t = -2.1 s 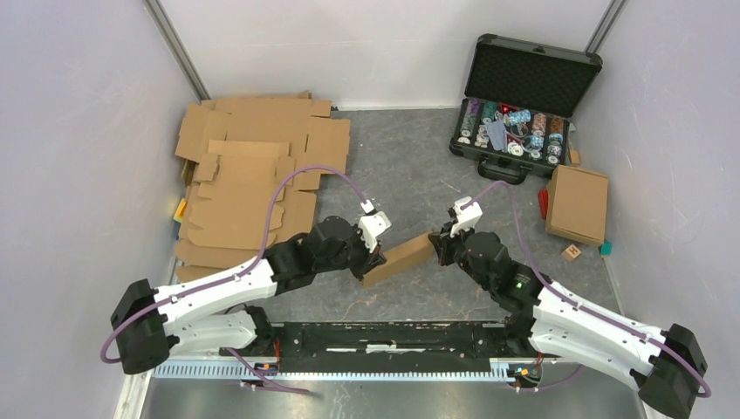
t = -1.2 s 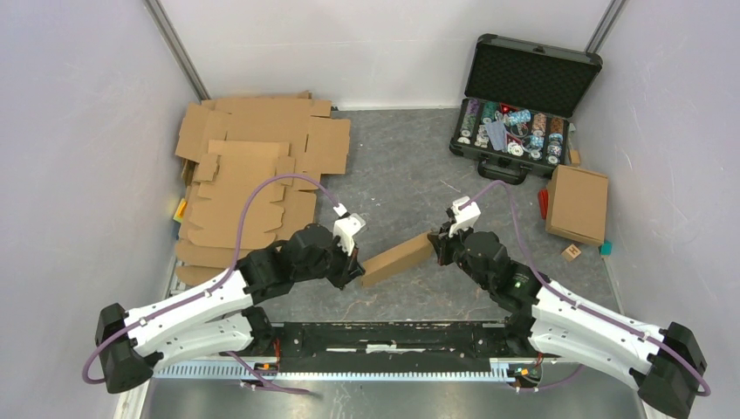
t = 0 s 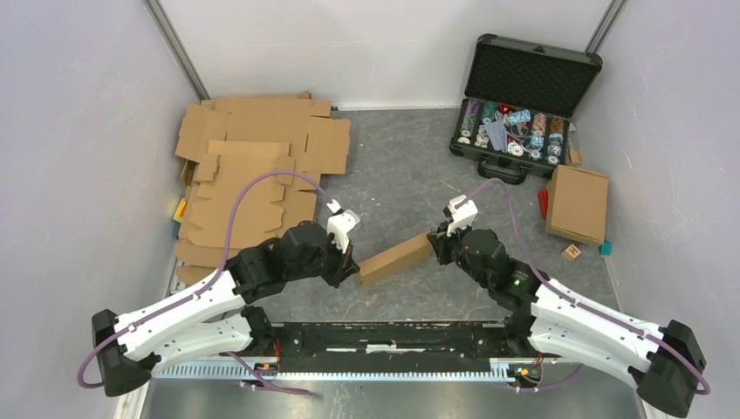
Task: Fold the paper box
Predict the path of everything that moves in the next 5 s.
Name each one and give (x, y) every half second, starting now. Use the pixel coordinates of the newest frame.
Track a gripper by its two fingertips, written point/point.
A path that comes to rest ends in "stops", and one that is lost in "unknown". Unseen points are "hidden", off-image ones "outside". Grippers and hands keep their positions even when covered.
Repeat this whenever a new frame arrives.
folded brown cardboard box: (397, 259) (393, 262) (393, 260) (395, 260) (402, 263) (401, 263) (400, 263) (398, 264) (397, 266) (396, 269) (402, 279)
robot's left gripper: (359, 267)/(359, 267) (354, 261)/(354, 261) (339, 250)/(340, 251) (356, 255)/(357, 256) (377, 279)/(377, 279) (372, 267)/(372, 267) (347, 263)/(366, 270) (355, 287)/(369, 286) (362, 290)/(377, 287) (356, 285)/(366, 281) (363, 275)/(363, 275)
robot's right gripper: (427, 235)/(427, 235) (417, 242)/(442, 223) (410, 232)/(439, 237) (394, 238)/(420, 254) (406, 260)/(420, 273) (425, 271)/(442, 283) (421, 241)/(452, 234) (430, 243)/(448, 234) (420, 262)/(435, 254) (426, 267)/(434, 261) (424, 274)/(443, 260)

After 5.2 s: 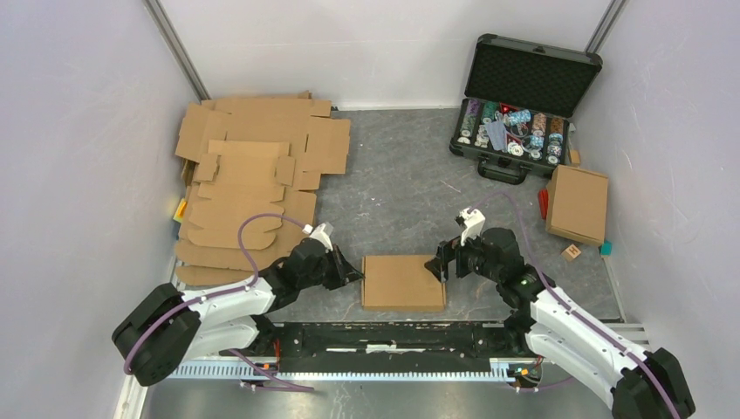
folded brown cardboard box: (404, 282) (402, 282) (401, 281) (403, 277) (426, 228) (484, 177) (557, 175) (588, 193) (589, 206) stops
robot's left gripper: (363, 276)/(363, 276) (361, 276)/(361, 276) (360, 276)/(360, 276) (359, 278)/(361, 277) (356, 265)/(370, 263) (369, 251)/(383, 251) stops
robot's right gripper: (425, 264)/(448, 251) (425, 262)/(449, 254) (425, 279)/(443, 275) (429, 279)/(435, 280) (445, 238)/(452, 238) (505, 170)/(514, 174) (564, 199)/(566, 207) (588, 226)/(585, 237) (615, 209)/(608, 244) (610, 244)/(610, 244) (590, 286)/(590, 286)

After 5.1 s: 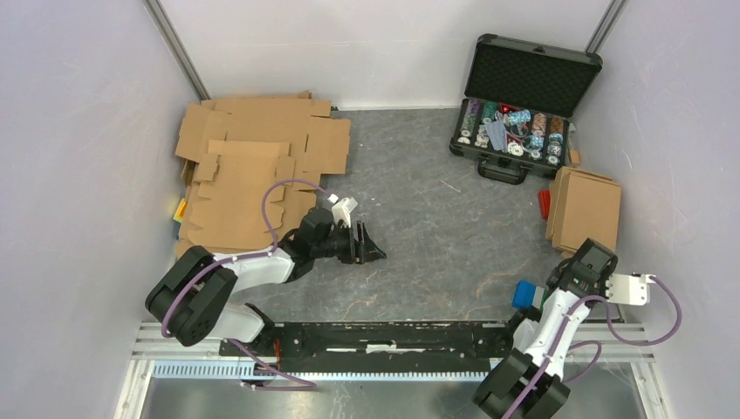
folded brown cardboard box: (590, 212) (591, 202) (594, 186) stops
folded brown cardboard box: (577, 206) (578, 200) (581, 190) (584, 183) stops
robot's left gripper: (373, 254)/(385, 255) (373, 254)/(385, 255) (373, 254)/(385, 255) (373, 253)/(385, 255) (371, 247)/(384, 250) (349, 233)/(372, 237) (327, 226)/(353, 229) (304, 220)/(332, 221) (270, 211)/(301, 210) (257, 206)/(284, 203) (263, 196)/(291, 194)
robot's right gripper: (584, 284)/(584, 284) (569, 260)/(569, 260) (578, 225)/(578, 225) (584, 204)/(584, 204) (544, 179)/(556, 196) (465, 171)/(491, 173) (437, 169)/(464, 163) (445, 204)/(473, 198) (491, 199)/(526, 199) (500, 202)/(535, 202) (492, 204)/(525, 201)

